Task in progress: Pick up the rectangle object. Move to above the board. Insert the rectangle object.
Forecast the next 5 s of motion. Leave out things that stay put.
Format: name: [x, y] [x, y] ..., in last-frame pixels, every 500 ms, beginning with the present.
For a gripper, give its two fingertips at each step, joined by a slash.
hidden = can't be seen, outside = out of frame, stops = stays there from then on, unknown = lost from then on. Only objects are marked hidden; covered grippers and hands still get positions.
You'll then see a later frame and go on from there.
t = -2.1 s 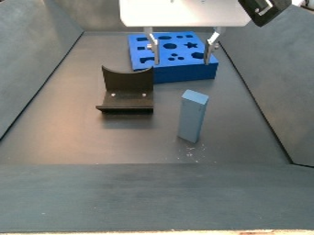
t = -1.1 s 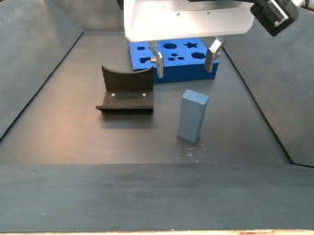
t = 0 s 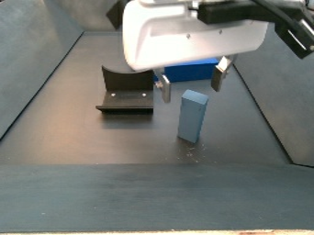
light blue rectangular block: [193, 116] [193, 116] [193, 116] [195, 115] [197, 114] [198, 114] [200, 115] [204, 108] [212, 89] [222, 63] [231, 35]
white two-finger gripper: [167, 102]/[215, 90] [176, 117]/[214, 97] [181, 129]/[211, 104] [186, 132]/[206, 111] [191, 131]/[200, 121] [192, 131]/[199, 123] [195, 133]/[201, 124] [198, 127]/[204, 118] [206, 109]/[211, 101] [216, 84]/[220, 76] [226, 57]/[229, 50]

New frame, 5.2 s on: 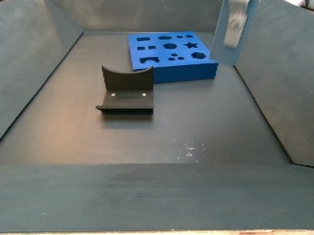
light blue rectangular block: [235, 25] [239, 11] [229, 3] [203, 2] [187, 1] [177, 1] [176, 1] [175, 2] [175, 2] [176, 2] [179, 3]

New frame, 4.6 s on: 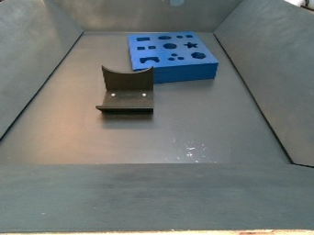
light blue rectangular block: [177, 2] [180, 3] [181, 5] [181, 6] [170, 5] [156, 5] [146, 5] [146, 7] [145, 9] [147, 8] [143, 7]
white two-finger gripper: outside outside [182, 2]/[179, 0] [180, 7]/[179, 4] [169, 4]/[168, 1] [154, 3]/[154, 1] [143, 4]/[143, 2] [141, 9]/[142, 6] [142, 14]/[142, 11] [144, 12]/[144, 9] [140, 11]/[140, 8]

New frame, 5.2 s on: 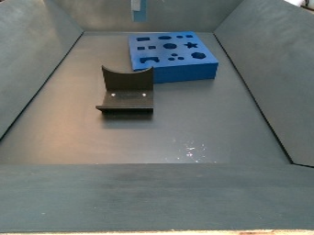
light blue rectangular block: [139, 7] [140, 8] [142, 10] [142, 14] [142, 18] [143, 20] [144, 24] [144, 31] [142, 34] [141, 34] [138, 34]
blue board with shaped holes: [172, 56] [172, 56] [172, 56] [172, 56] [172, 56] [172, 56] [172, 56] [172, 56] [170, 56] [167, 55] [165, 57]
white two-finger gripper: [136, 11]/[137, 8] [138, 13]/[138, 10] [139, 15]/[139, 12] [139, 20]/[139, 17] [139, 25]/[139, 22] [140, 27]/[140, 24] [141, 30]/[141, 27] [142, 36]/[142, 33] [140, 40]/[140, 37] [138, 40]/[138, 37] [135, 41]/[136, 38]

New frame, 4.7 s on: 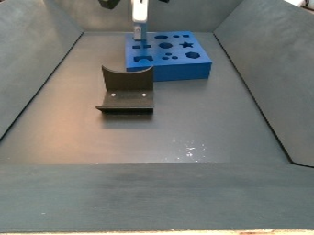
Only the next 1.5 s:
light blue rectangular block: [140, 33] [137, 35] [134, 36] [134, 36]
blue board with shaped holes: [167, 55] [164, 58] [162, 61] [162, 61]
white two-finger gripper: [137, 40]/[138, 36] [134, 42]/[135, 39] [132, 45]/[132, 41] [132, 45]/[132, 41]

